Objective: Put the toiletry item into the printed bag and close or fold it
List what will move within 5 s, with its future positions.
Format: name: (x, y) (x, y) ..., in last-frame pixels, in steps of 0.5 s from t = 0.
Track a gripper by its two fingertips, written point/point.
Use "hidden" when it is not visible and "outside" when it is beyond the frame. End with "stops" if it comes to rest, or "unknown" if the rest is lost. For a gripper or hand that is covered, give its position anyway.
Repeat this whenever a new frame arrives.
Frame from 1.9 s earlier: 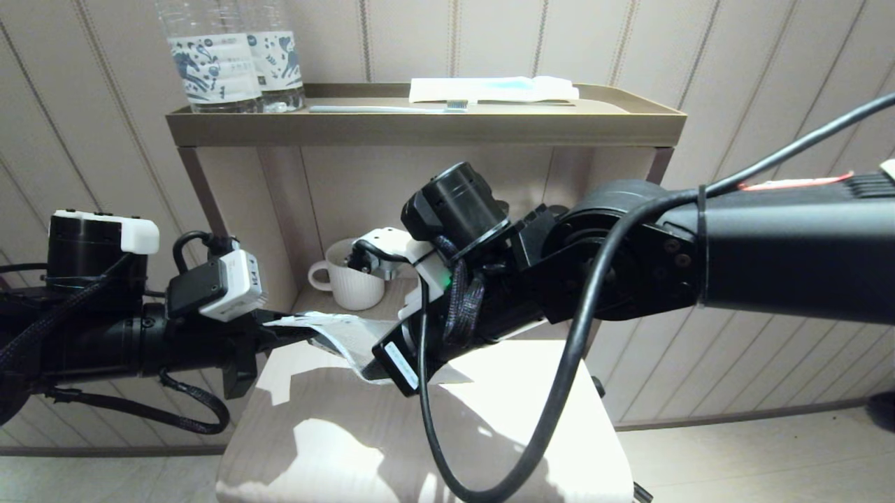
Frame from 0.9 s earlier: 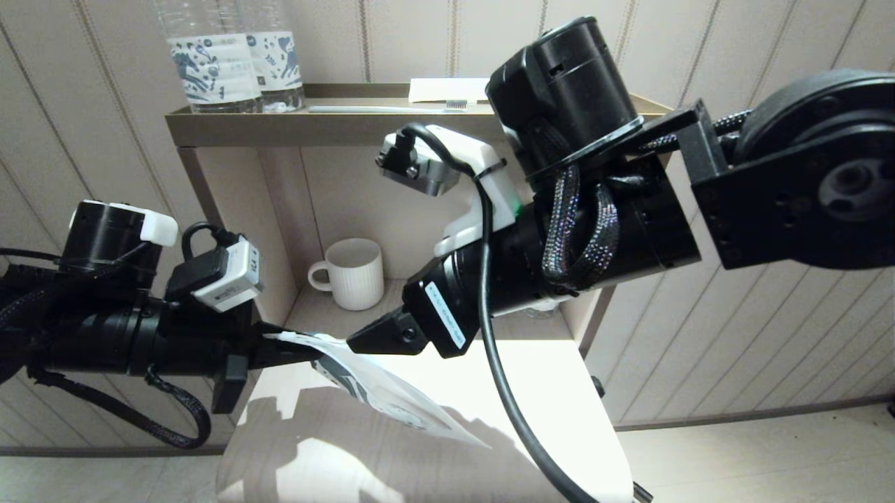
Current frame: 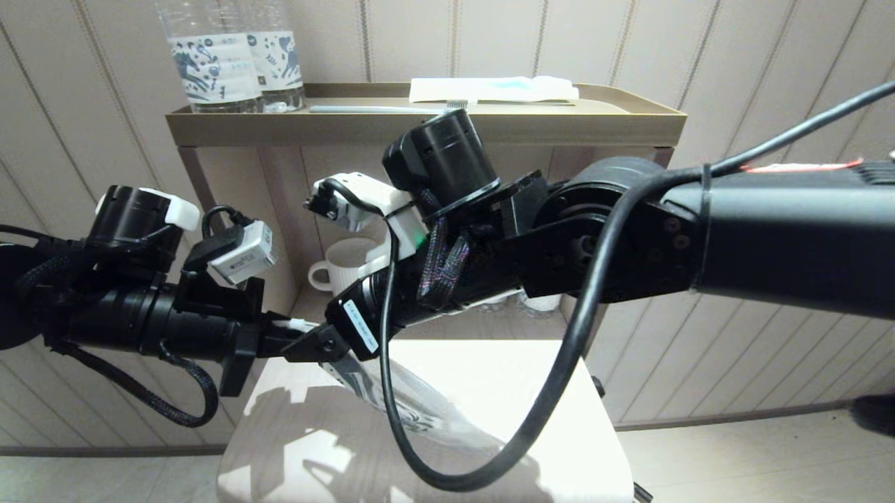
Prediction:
robot's right gripper: (280, 356)/(349, 296) (272, 349)/(341, 286) (267, 345)/(336, 283) (267, 350)/(335, 287) (271, 358)/(338, 293) (270, 355)/(336, 289) (280, 344)/(331, 294) (306, 319)/(308, 317) (305, 320)/(308, 318) (302, 323)/(304, 321) (275, 343)/(317, 305)

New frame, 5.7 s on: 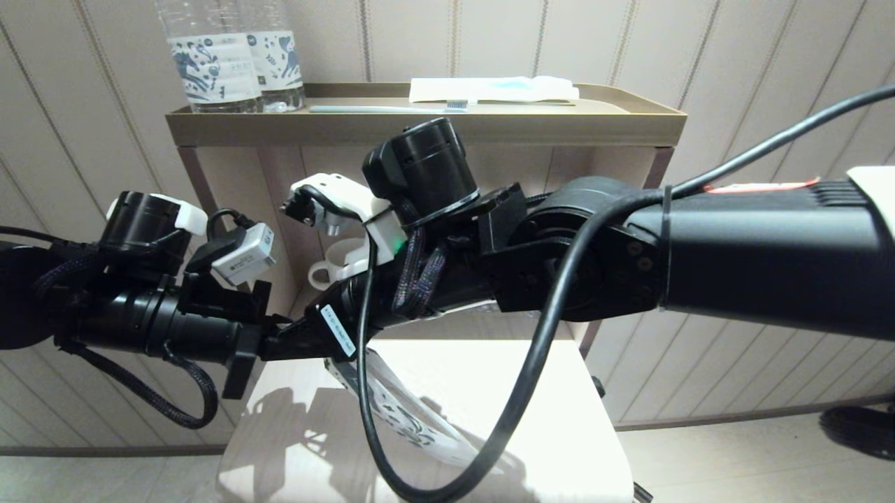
blue and white printed bag: (399, 400) (400, 399) (407, 392) (411, 378) (411, 362) (410, 358) (410, 354) (407, 351) (404, 349) (407, 363) (401, 370)
robot's right gripper: (279, 335)/(314, 303) (296, 321)/(299, 318) (316, 325)/(319, 322) (377, 331)/(380, 327) (478, 331)/(481, 328) (522, 336)/(524, 333) (513, 327)/(515, 325) (481, 319)/(484, 316) (469, 321)/(497, 297) (513, 324)/(551, 286) (597, 357)/(614, 332)

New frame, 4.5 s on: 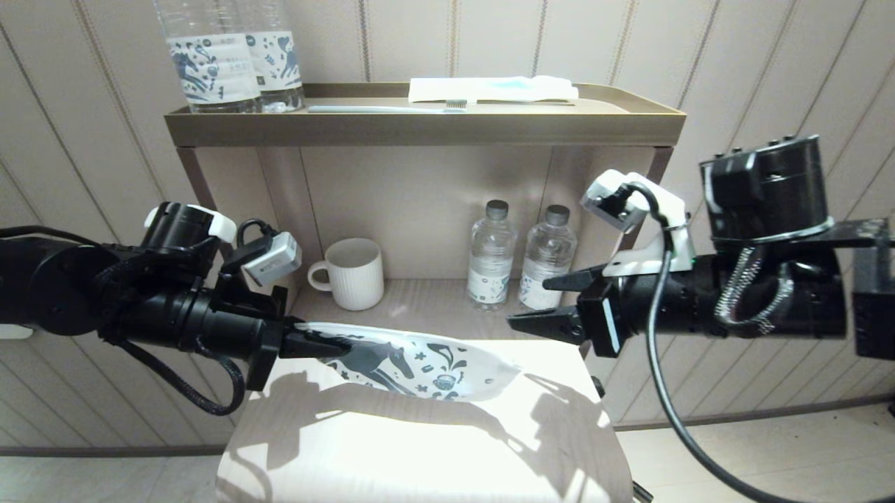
blue and white printed bag: (407, 362) (401, 371) (403, 356) (396, 345) (389, 334) (386, 330) (394, 344) stops
robot's left gripper: (349, 350)/(349, 352) (350, 351)/(350, 352) (354, 340)/(354, 341) (345, 340)/(345, 341) (329, 329)/(331, 329) (344, 333)/(348, 335) (336, 325)/(373, 339) (300, 292)/(352, 312) (191, 376)/(194, 378) outside outside
robot's right gripper: (508, 321)/(545, 284) (594, 356)/(612, 329) (620, 354)/(621, 352) (624, 358)/(626, 356) (646, 369)/(647, 367) (648, 372)/(649, 369) (651, 380)/(652, 378) (673, 389)/(673, 386) (744, 419)/(745, 416) (861, 482)/(863, 481) outside

